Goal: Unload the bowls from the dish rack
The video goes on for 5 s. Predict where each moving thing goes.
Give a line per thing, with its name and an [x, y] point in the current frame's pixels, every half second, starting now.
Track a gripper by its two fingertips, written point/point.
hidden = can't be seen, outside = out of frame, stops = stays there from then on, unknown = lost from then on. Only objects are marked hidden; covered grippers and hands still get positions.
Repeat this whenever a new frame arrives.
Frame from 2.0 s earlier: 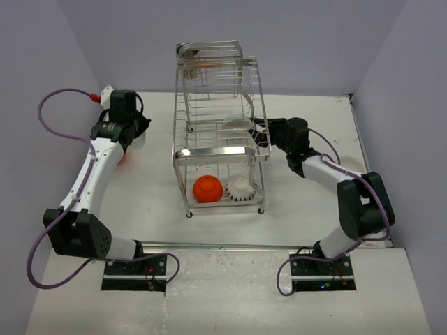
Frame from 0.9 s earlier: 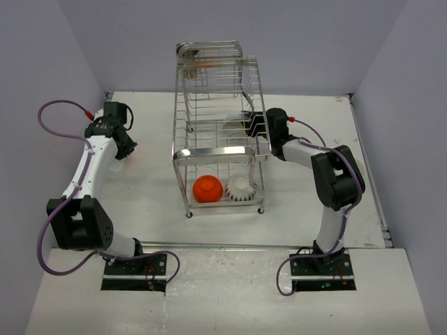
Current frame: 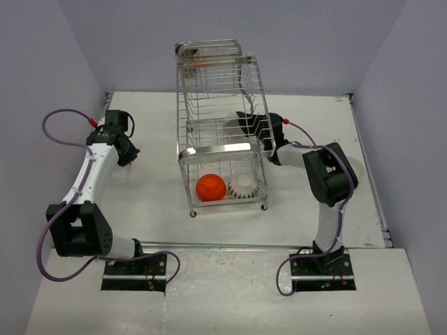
white square bowl: [119, 167] [122, 170] [123, 170] [124, 171] [118, 177] [112, 185] [105, 188] [105, 189] [106, 188] [108, 186] [113, 181]
robot's left gripper: [130, 161]/[131, 160] [133, 160]/[134, 159] [135, 159]/[135, 159] [138, 159]/[138, 158] [130, 168]/[130, 168] [124, 178]/[125, 178] [116, 182]/[117, 182] [114, 186]/[122, 179] [115, 185]/[127, 174] [118, 180]/[130, 170] [124, 168]/[135, 156]

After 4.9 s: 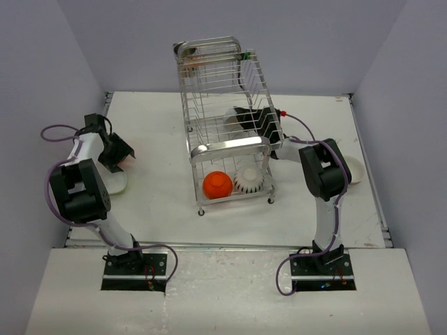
white round bowl: [237, 121] [235, 121] [233, 117] [231, 112] [239, 112] [265, 118] [300, 120] [325, 128] [336, 136] [339, 145] [338, 145]
robot's left gripper: [122, 169]/[133, 158] [125, 167]/[136, 155] [119, 173]/[134, 156] [119, 172]/[135, 155] [111, 155]/[128, 137] [120, 156]/[136, 138] [140, 153]/[158, 139] [146, 144]/[164, 131] [161, 146]/[178, 134] [168, 142]/[185, 131] [170, 145]/[186, 134]
robot's right gripper: [235, 108]/[235, 109] [232, 108]/[232, 109] [231, 104]/[231, 105] [231, 92]/[230, 93] [236, 100]/[236, 101] [261, 105]/[261, 106] [299, 83]/[300, 84] [312, 125]/[312, 126] [324, 132]/[325, 133] [323, 145]/[324, 145] [323, 143]/[328, 145]

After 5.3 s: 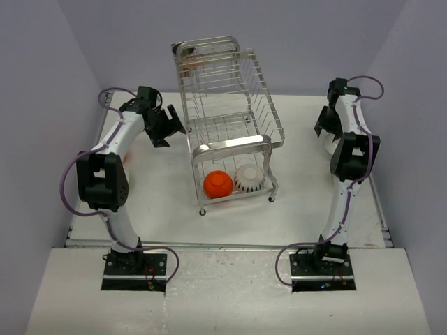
robot's left gripper: [170, 145]/[187, 134] [182, 147]/[183, 146] [184, 159]/[184, 159] [189, 167]/[189, 167] [192, 162]/[192, 162] [195, 154]/[195, 154] [191, 151]/[191, 151] [179, 143]/[184, 140] [191, 153]/[191, 153] [199, 147]/[206, 140] [215, 155]/[226, 145]
robot's right gripper: [321, 137]/[333, 141] [319, 115]/[319, 115] [278, 154]/[278, 154] [279, 170]/[279, 170] [278, 181]/[278, 181] [275, 184]/[275, 184] [276, 171]/[276, 171] [271, 169]/[271, 169] [262, 182]/[262, 182] [259, 185]/[259, 185] [255, 189]/[255, 189]

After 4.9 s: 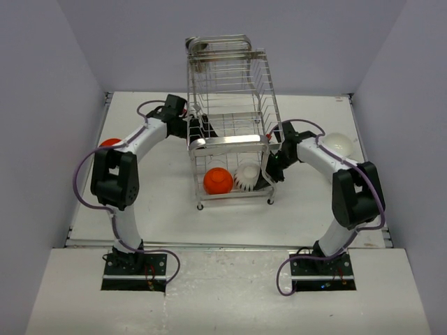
white bowl with dark stripes: [248, 177] [247, 174] [244, 169] [239, 162] [235, 157] [238, 156] [239, 156] [241, 156] [240, 155] [240, 153] [241, 150]
robot's left gripper: [213, 153]/[223, 144] [219, 156]/[230, 145] [221, 157]/[233, 146] [222, 158]/[234, 147] [225, 158]/[235, 147] [227, 158]/[236, 145] [229, 156]/[236, 144] [231, 156]/[238, 144] [232, 155]/[238, 144] [234, 154]/[237, 146] [236, 147]/[238, 139]
robot's right gripper: [256, 188]/[256, 188] [254, 188]/[254, 188] [251, 184]/[251, 184] [246, 175]/[246, 175] [243, 168]/[243, 168] [255, 164]/[255, 164] [261, 157]/[261, 157] [259, 159]/[259, 159] [257, 158]/[257, 158] stops

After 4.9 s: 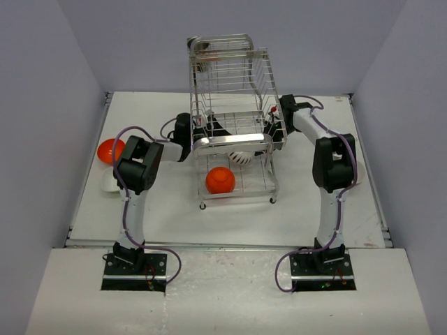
white bowl with dark stripes: [240, 151] [242, 149] [242, 148] [242, 148] [241, 147] [241, 147] [241, 147] [241, 145] [234, 141] [195, 130] [149, 145]
robot's left gripper: [236, 149]/[238, 140] [237, 148]/[238, 140] [238, 145]/[239, 139] [239, 141]/[238, 136] [239, 140]/[239, 136] [239, 139]/[239, 137] [240, 138]/[240, 137] [242, 135]/[242, 135] [236, 128]/[236, 127] [200, 120]/[200, 119] [164, 140]/[165, 140]

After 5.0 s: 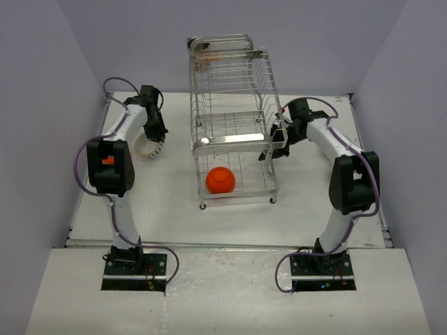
white bowl with dark stripes: [149, 145] [141, 144] [138, 135] [133, 127] [132, 121] stops
robot's left gripper: [162, 142]/[163, 142] [153, 143]/[154, 143] [150, 134]/[151, 134] [147, 124]/[147, 124] [140, 119]/[150, 115] [139, 109]/[152, 103] [166, 144]/[166, 144] [185, 159]/[185, 159] [200, 171]/[200, 171] [205, 178]/[205, 178] [210, 183]/[210, 183]
robot's right gripper: [260, 159]/[260, 159] [260, 161]/[260, 161] [262, 161]/[262, 161] [263, 165]/[263, 165] [263, 174]/[263, 174] [260, 168]/[260, 168] [253, 167]/[253, 167] [250, 162]/[250, 162] [247, 162]/[247, 162] [243, 173]/[243, 173] [239, 181]/[239, 181]

